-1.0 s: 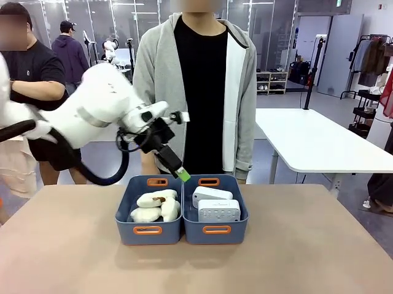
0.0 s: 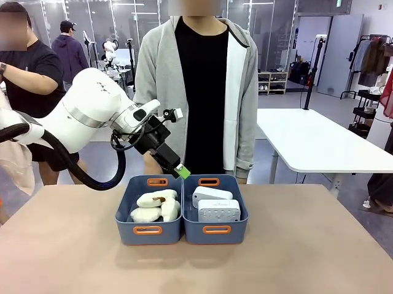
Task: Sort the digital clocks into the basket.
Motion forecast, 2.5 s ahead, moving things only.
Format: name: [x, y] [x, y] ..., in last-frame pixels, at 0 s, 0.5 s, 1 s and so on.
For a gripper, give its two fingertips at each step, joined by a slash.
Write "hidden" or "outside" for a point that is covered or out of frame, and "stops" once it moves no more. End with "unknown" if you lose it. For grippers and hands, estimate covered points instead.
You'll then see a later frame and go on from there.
robot's left gripper: [187, 176]/[180, 174] [175, 165]/[169, 170] [98, 163]/[102, 178] outside outside outside

